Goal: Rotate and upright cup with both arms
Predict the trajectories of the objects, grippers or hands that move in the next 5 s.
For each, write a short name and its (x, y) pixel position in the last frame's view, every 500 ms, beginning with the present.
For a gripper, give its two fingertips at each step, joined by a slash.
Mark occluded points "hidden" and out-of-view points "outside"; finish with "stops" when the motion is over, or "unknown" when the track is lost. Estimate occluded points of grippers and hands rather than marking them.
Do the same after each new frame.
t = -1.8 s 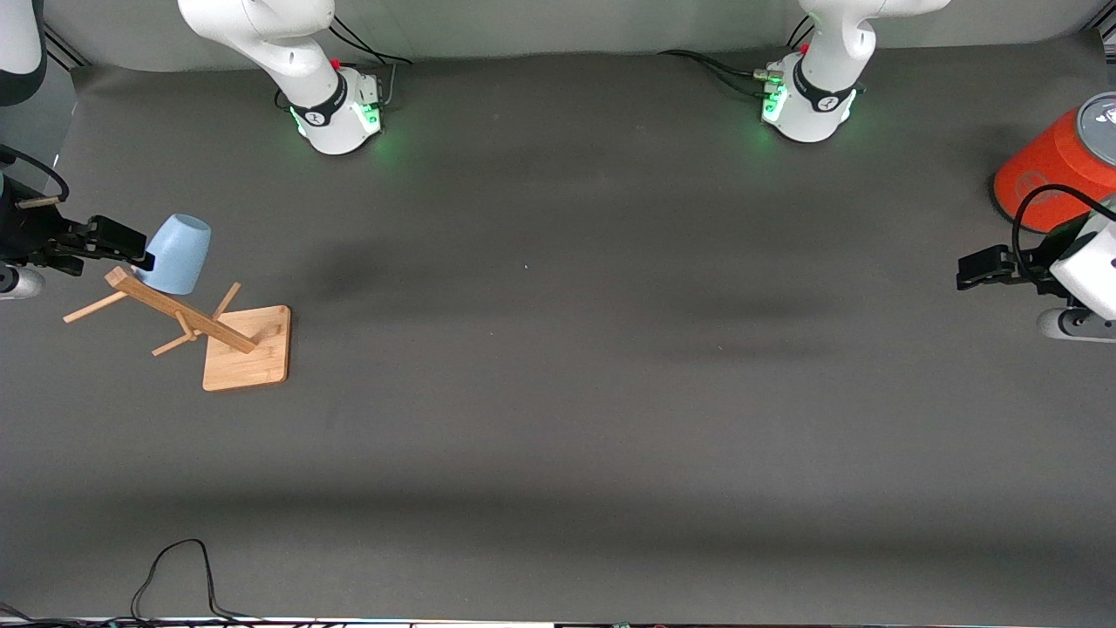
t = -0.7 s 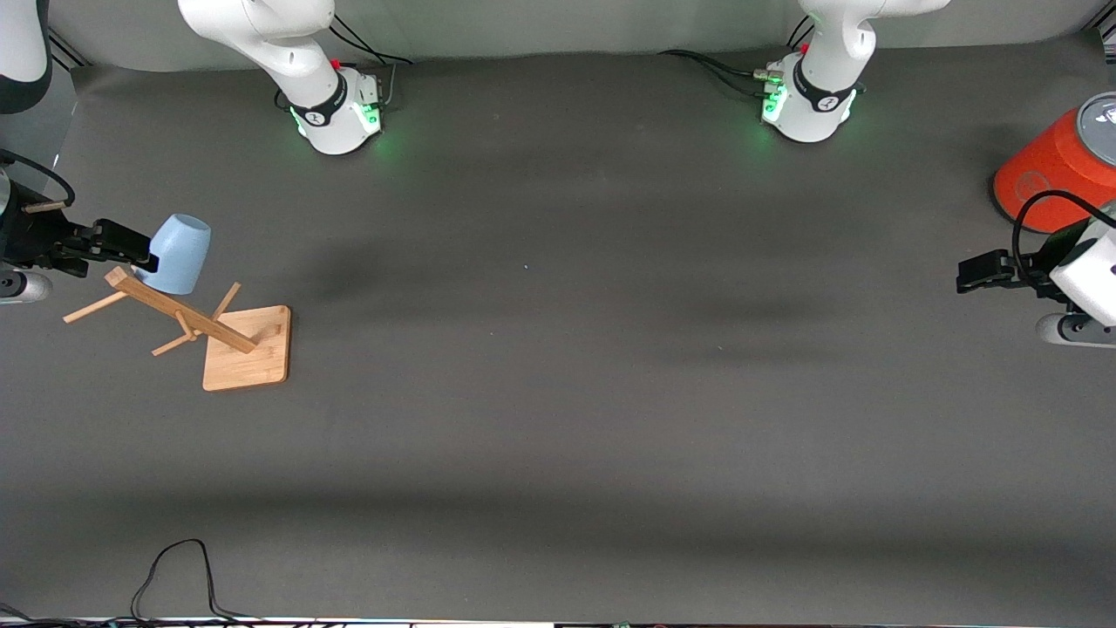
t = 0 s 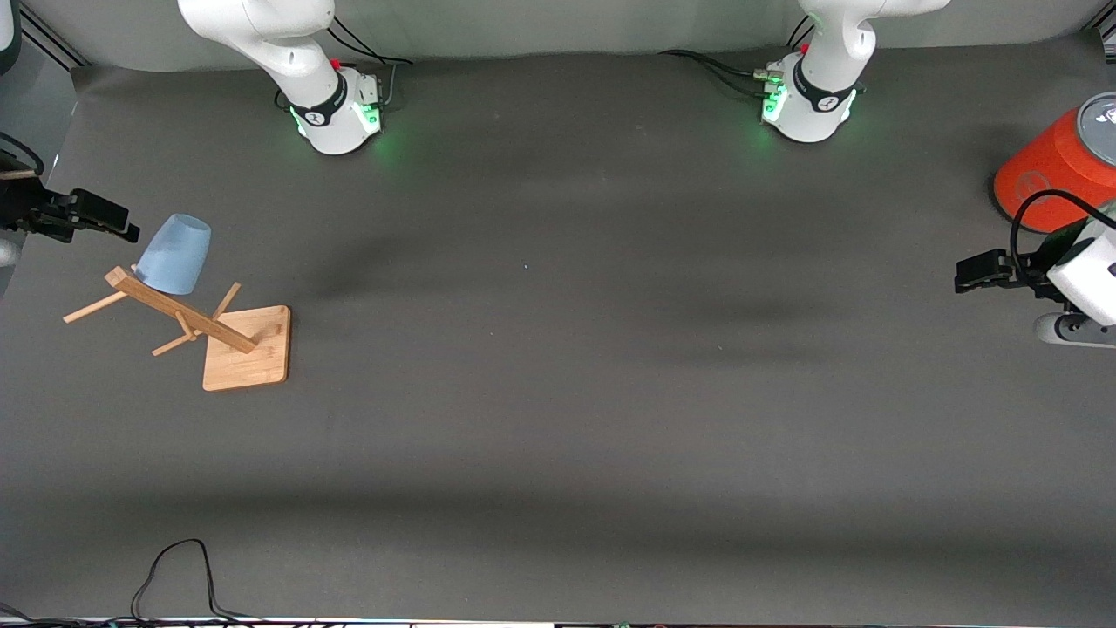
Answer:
light blue cup: (176, 253) (176, 253) (176, 253) (176, 253) (176, 253) (188, 233) (210, 198) (254, 167) (396, 198) (538, 230) (592, 264)
robot's right gripper: (73, 236)/(134, 237) (93, 222)/(142, 247) (128, 233)/(171, 260) (153, 240)/(194, 265) (162, 244)/(194, 265) (160, 243)/(192, 264) (170, 196)/(202, 220) (244, 152)/(275, 182) (386, 163)/(408, 202) (536, 208)/(548, 249) (594, 247)/(596, 285)

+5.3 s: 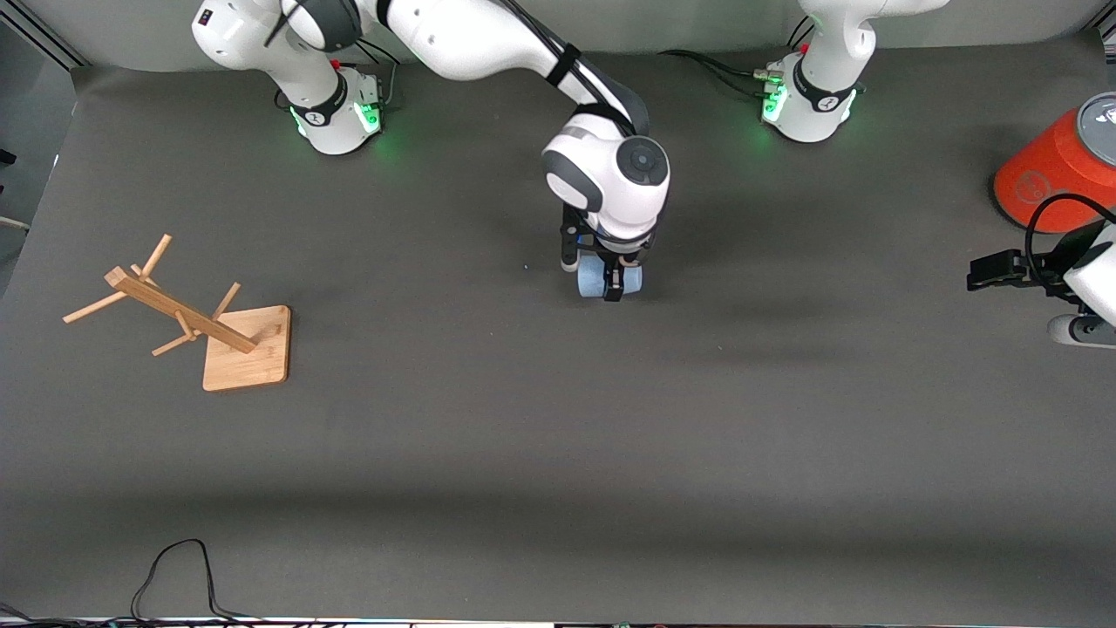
light blue cup: (609, 276) (614, 286) (624, 292) stops
robot's left gripper: (973, 284)/(1047, 289) (978, 283)/(1051, 289) (978, 283)/(1051, 289) (978, 283)/(1051, 289) (978, 283)/(1051, 289) (976, 283)/(1049, 290) (955, 282)/(1027, 291) (847, 271)/(917, 285) (653, 234)/(721, 244) (582, 260)/(637, 271) (587, 279)/(623, 297)
robot's right gripper: (608, 260)/(607, 295) (613, 271)/(613, 304) (614, 270)/(614, 310) (620, 268)/(620, 309) (588, 218)/(592, 267) (439, 217)/(462, 274) (247, 228)/(291, 277) (94, 244)/(148, 266) (52, 280)/(118, 276) stops

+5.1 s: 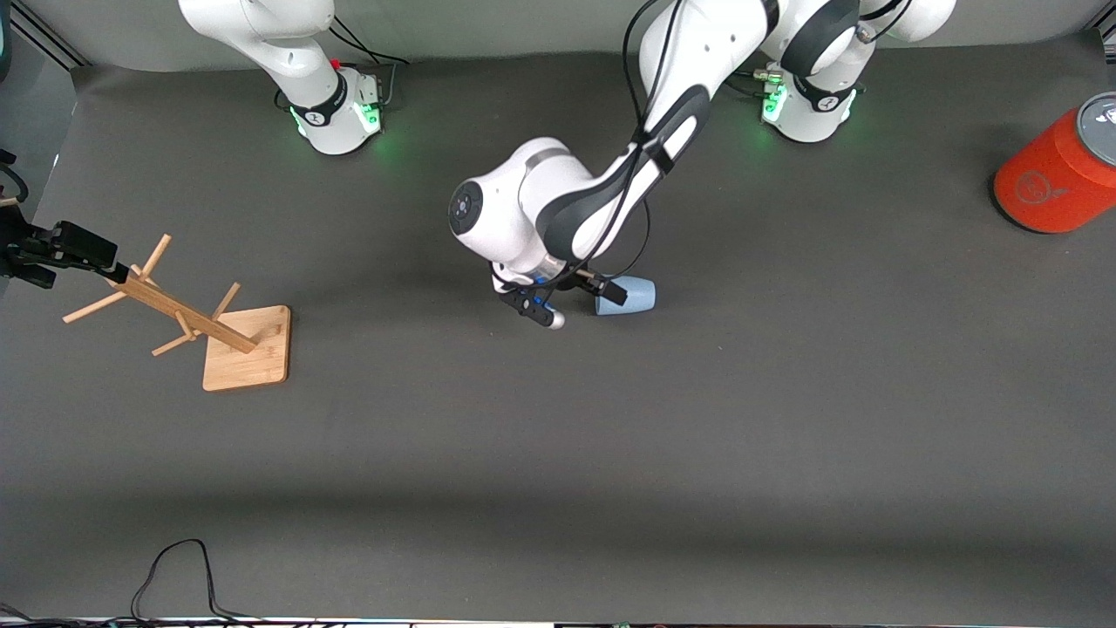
light blue cup: (624, 295) (624, 295) (625, 295) (629, 295) (650, 307) hidden hidden (641, 338) (595, 347) stops
robot's left gripper: (586, 281)/(622, 300) (585, 295)/(615, 314) (606, 306)/(618, 318) (620, 313)/(623, 317) (653, 320)/(656, 322) (764, 295)/(769, 297) (759, 307)/(765, 308) (656, 348)/(660, 348) (606, 353)/(610, 353) (605, 353)/(609, 352) (596, 350)/(626, 349)

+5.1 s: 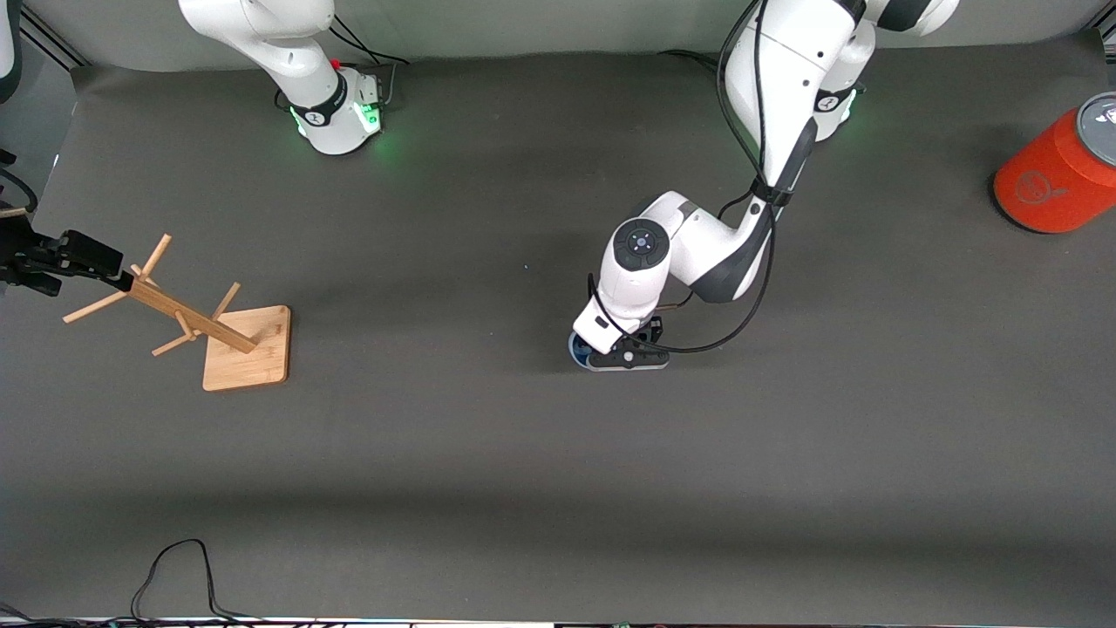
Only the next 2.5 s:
robot's left gripper: (594, 349)/(629, 348) (591, 342)/(639, 339) (612, 336)/(664, 330) (670, 333)/(727, 325) (776, 318)/(839, 308) (871, 279)/(937, 266)

